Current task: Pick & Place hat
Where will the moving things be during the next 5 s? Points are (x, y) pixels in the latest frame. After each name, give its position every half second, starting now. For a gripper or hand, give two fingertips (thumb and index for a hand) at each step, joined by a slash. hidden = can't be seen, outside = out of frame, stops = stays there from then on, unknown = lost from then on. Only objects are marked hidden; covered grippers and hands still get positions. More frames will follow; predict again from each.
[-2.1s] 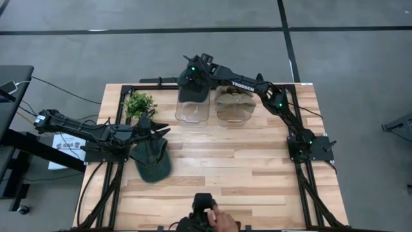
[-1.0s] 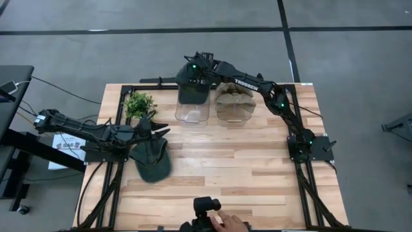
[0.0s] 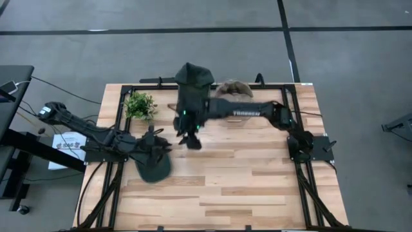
dark green baseball cap: (151, 159) (151, 159) (151, 159) (151, 159) (151, 159) (151, 159) (153, 158) (159, 157) (167, 157) (176, 166) (180, 170)
robot's left gripper: (172, 145)/(172, 149) (166, 161)/(165, 165) (162, 170)/(160, 175) (158, 177)/(156, 181) (156, 180)/(153, 184) (156, 181)/(153, 185) (156, 181)/(153, 185) (156, 181)/(153, 185) (157, 179)/(154, 183) (165, 159)/(164, 163) (166, 156)/(166, 161)
robot's right gripper: (180, 143)/(178, 136) (177, 147)/(180, 140) (169, 158)/(172, 151) (174, 157)/(177, 153) (170, 162)/(173, 158) (171, 162)/(174, 158) (167, 166)/(169, 162) (167, 163)/(167, 162) (188, 160)/(188, 160) (197, 170)/(197, 170) (202, 172)/(202, 172)

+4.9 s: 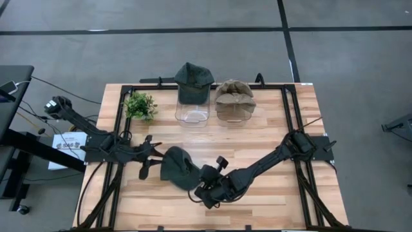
dark green baseball cap: (180, 169) (181, 174) (181, 177) (178, 176) (175, 176) (173, 175) (172, 173) (177, 151) (186, 126) (188, 105) (186, 89)
robot's left gripper: (166, 157)/(166, 161) (165, 157)/(165, 162) (165, 157)/(164, 165) (166, 158)/(164, 165) (169, 160)/(168, 166) (171, 167)/(171, 168) (167, 168)/(167, 168) (169, 145)/(169, 145) (175, 114)/(175, 114) (185, 94)/(185, 95) (179, 78)/(179, 78)
robot's right gripper: (201, 171)/(201, 171) (202, 176)/(202, 176) (202, 178)/(202, 178) (198, 175)/(198, 175) (196, 175)/(196, 175) (194, 173)/(195, 172) (198, 172)/(201, 168) (213, 159)/(217, 153) (228, 150)/(233, 146) (202, 170)/(203, 164) (201, 146)/(203, 140)

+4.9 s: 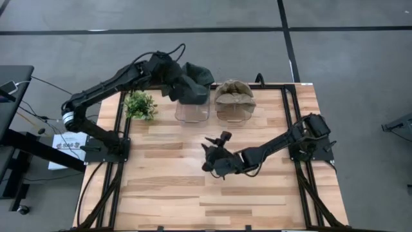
hand on the left: outside outside outside outside (166, 223)/(159, 214) (163, 223)/(161, 210) (155, 226)/(156, 211) outside outside outside outside
robot's left gripper: (180, 77)/(180, 77) (183, 83)/(183, 83) (184, 90)/(184, 91) (187, 88)/(187, 89) (189, 81)/(189, 82) (188, 70)/(189, 75) (184, 65)/(186, 70) (181, 57)/(183, 62) (174, 91)/(175, 96) (156, 115)/(157, 120) (159, 121)/(160, 125)
robot's right gripper: (202, 145)/(204, 139) (201, 173)/(198, 167) (208, 163)/(206, 157) (226, 147)/(224, 141) (230, 136)/(229, 131) (230, 137)/(229, 131) (230, 137)/(229, 132) (230, 137)/(229, 132) (230, 139)/(229, 133) (244, 138)/(242, 132) (254, 133)/(254, 127)

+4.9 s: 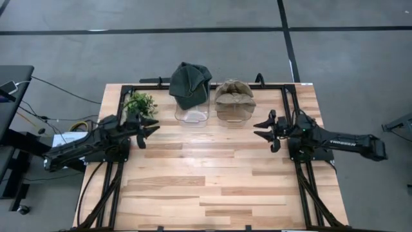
robot's left gripper: (159, 122)/(160, 127) (159, 120)/(161, 124) (161, 122)/(162, 126) (162, 126)/(163, 130) (161, 131)/(160, 136) stops
robot's right gripper: (253, 132)/(253, 127) (256, 136)/(256, 130) (255, 142)/(254, 137) stops

